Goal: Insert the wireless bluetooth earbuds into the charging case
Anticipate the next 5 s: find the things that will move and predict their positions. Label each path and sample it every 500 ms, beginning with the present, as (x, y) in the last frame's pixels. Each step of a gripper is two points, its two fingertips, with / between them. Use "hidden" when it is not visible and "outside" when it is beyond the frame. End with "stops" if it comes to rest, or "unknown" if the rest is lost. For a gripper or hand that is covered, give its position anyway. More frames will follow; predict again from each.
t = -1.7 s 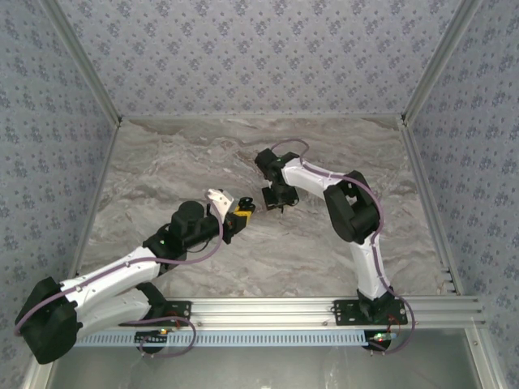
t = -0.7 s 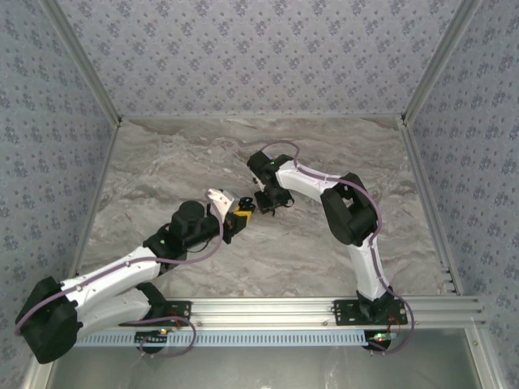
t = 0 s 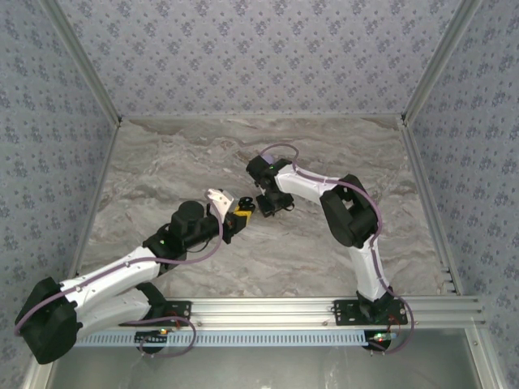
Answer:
black charging case: (247, 204) (247, 204) (247, 204) (246, 204) (246, 203) (246, 203) (247, 205) (250, 207) (258, 204) (265, 200) (272, 191)
black earbud: (273, 213) (275, 212) (276, 212) (277, 211) (277, 211) (277, 211) (280, 211) (287, 208) hidden hidden hidden
robot's left gripper: (245, 210)/(248, 213) (245, 210)/(248, 213) (245, 210)/(248, 213) (245, 210)/(248, 213) (245, 210)/(248, 213) (245, 210)/(248, 212) (245, 210)/(248, 213) (246, 214)/(250, 216) (250, 210)/(253, 212) (265, 206)/(268, 208) (275, 196)/(277, 198)
robot's right gripper: (270, 212)/(280, 208) (277, 213)/(288, 208) (270, 211)/(281, 207) (268, 209)/(278, 205) (270, 210)/(279, 206) (270, 210)/(276, 207) (272, 209)/(277, 207) (281, 201)/(286, 200) (277, 188)/(281, 188) (273, 180)/(278, 179) (273, 182)/(278, 180)

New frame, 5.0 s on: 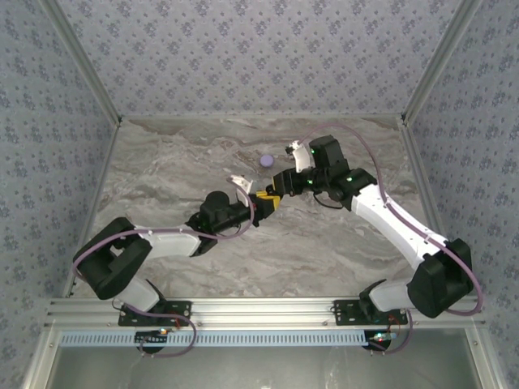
robot's right gripper: (273, 182)/(278, 180) (273, 182)/(278, 180) (273, 183)/(278, 181) (275, 183)/(280, 181) (275, 185)/(281, 182) (276, 187)/(284, 184) (276, 190)/(283, 187) (276, 189)/(285, 185) (279, 190)/(289, 186) (282, 190)/(293, 186) (292, 186)/(300, 185)

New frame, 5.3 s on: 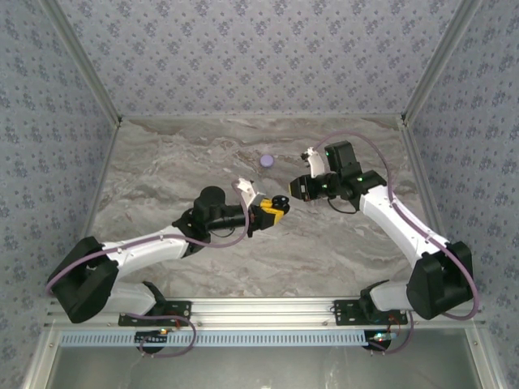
black charging case: (281, 203) (281, 203) (280, 204) (276, 199) (265, 193) (257, 189) hidden hidden hidden (268, 187) (268, 187)
robot's left gripper: (280, 209)/(281, 212) (280, 209)/(282, 212) (279, 206)/(281, 210) (275, 202)/(277, 205) (264, 196)/(268, 197) (252, 191)/(256, 192) (256, 189)/(260, 189) (264, 189)/(267, 189) (265, 190)/(270, 189) (254, 189)/(268, 188) (225, 182)/(242, 183)
robot's right gripper: (289, 189)/(292, 189) (282, 191)/(284, 191) (282, 190)/(283, 190) (285, 188)/(287, 188) (299, 186)/(302, 186) (302, 190)/(305, 190) (304, 192)/(307, 191) (304, 192)/(307, 192) (304, 193)/(307, 193) (306, 195)/(311, 194) (323, 193)/(332, 193)

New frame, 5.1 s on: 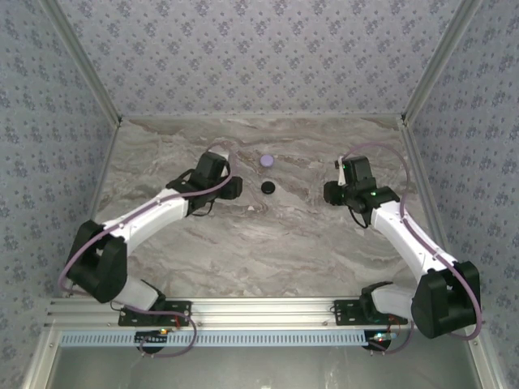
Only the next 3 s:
robot's left gripper: (219, 182)/(236, 184) (175, 187)/(196, 188) (143, 195)/(172, 194) (139, 196)/(168, 192) (147, 189)/(175, 187) (150, 184)/(177, 183) (150, 185)/(177, 183)
robot's right gripper: (328, 190)/(338, 190) (351, 183)/(369, 186) (358, 185)/(387, 192) (357, 184)/(386, 192) (356, 184)/(385, 190) (351, 187)/(379, 191) (347, 186)/(375, 188)

